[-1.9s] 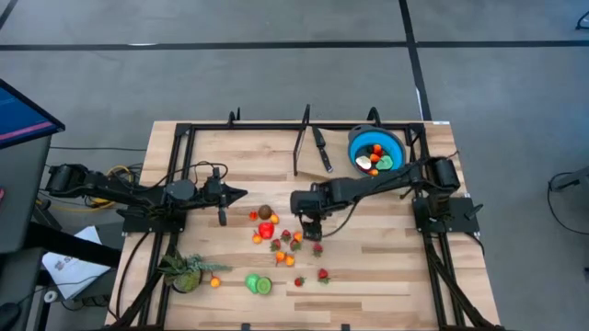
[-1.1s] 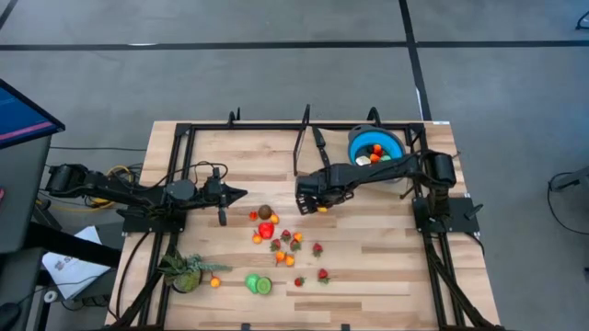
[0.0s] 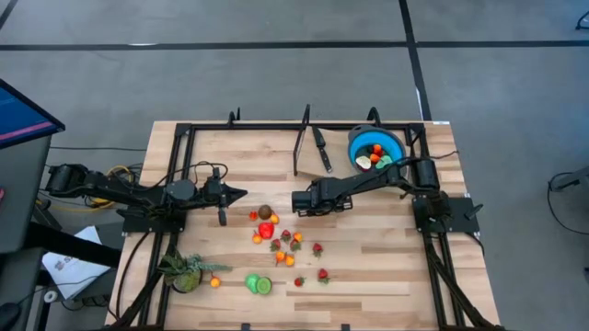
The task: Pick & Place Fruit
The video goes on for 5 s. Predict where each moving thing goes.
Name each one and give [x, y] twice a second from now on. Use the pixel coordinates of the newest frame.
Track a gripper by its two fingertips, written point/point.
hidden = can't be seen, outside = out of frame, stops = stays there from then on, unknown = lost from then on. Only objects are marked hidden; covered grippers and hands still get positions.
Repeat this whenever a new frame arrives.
robot's right gripper: [316, 210]/[331, 207] [318, 209]/[327, 208] [327, 207]/[331, 205] [333, 182]/[337, 179] [344, 153]/[348, 150] [364, 149]/[368, 146] [366, 155]/[373, 147] [349, 155]/[351, 151] [331, 180]/[332, 179] [328, 227]/[328, 227] [320, 248]/[321, 247]

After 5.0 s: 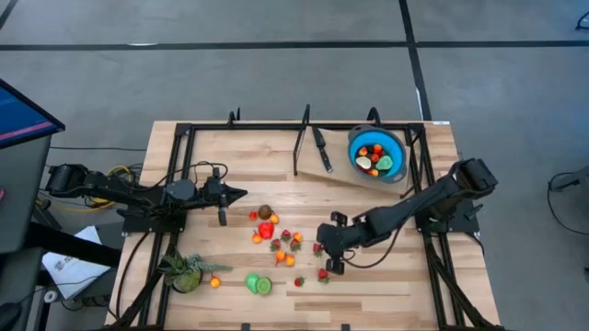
robot's right gripper: [320, 248]/[320, 247] [318, 257]/[320, 240] [313, 257]/[316, 239] [316, 256]/[319, 239] [316, 253]/[318, 242] [317, 251]/[318, 247] [318, 252]/[318, 251] [319, 249]/[319, 249] [336, 226]/[336, 226] [349, 193]/[349, 193] [359, 157]/[359, 157]

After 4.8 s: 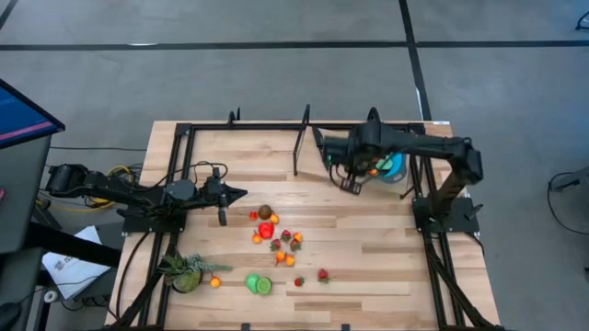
robot's right gripper: [354, 168]/[354, 168] [372, 150]/[372, 150] [372, 146]/[374, 143] [370, 143]/[371, 141] [346, 152]/[346, 152] [328, 197]/[328, 197] [327, 235]/[327, 235] [332, 250]/[332, 250] [336, 248]/[336, 248] [333, 241]/[333, 241] [328, 236]/[328, 236]

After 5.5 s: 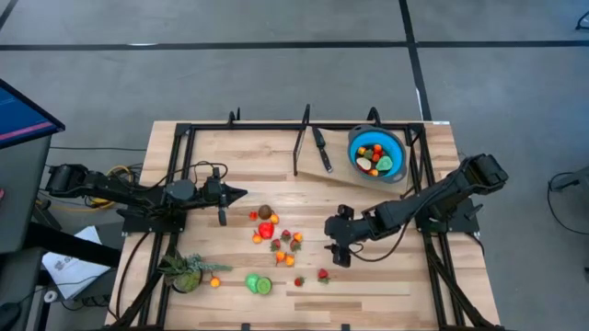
robot's right gripper: [325, 247]/[327, 233] [324, 266]/[323, 248] [320, 283]/[317, 266] [324, 284]/[321, 267] [323, 280]/[322, 271] [322, 278]/[322, 271] [328, 255]/[329, 248] [347, 213]/[350, 207] [353, 176]/[357, 171] [359, 160]/[364, 155] [361, 155]/[370, 148]

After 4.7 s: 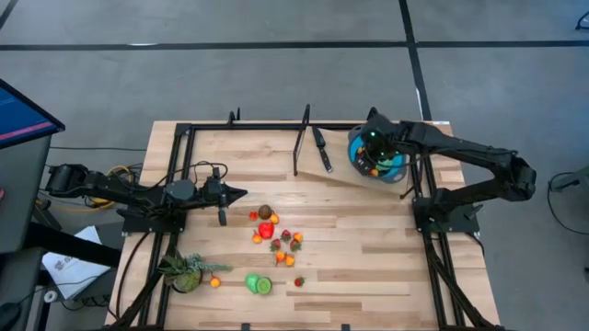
robot's right gripper: [360, 158]/[367, 152] [360, 156]/[368, 148] [347, 173]/[348, 170] [314, 208]/[314, 205] [292, 233]/[292, 230] [289, 243]/[289, 240] [291, 246]/[292, 234] [293, 244]/[294, 231] [294, 240]/[296, 229] stops

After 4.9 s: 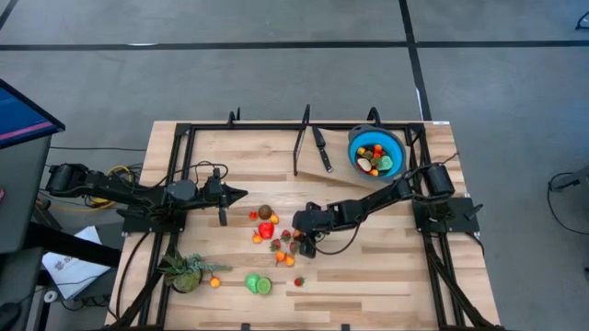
orange-yellow cherry: [297, 234] [297, 234] [305, 227] [332, 196] hidden hidden hidden hidden [371, 147] stops
robot's right gripper: [295, 239]/[297, 232] [295, 238]/[296, 233] [301, 233]/[302, 228] [325, 202]/[327, 197] [361, 163]/[364, 159] [371, 150]/[376, 146] [366, 153]/[375, 144] [334, 171]/[338, 163] [312, 204]/[314, 196] [310, 234]/[310, 226] [300, 264]/[300, 255]

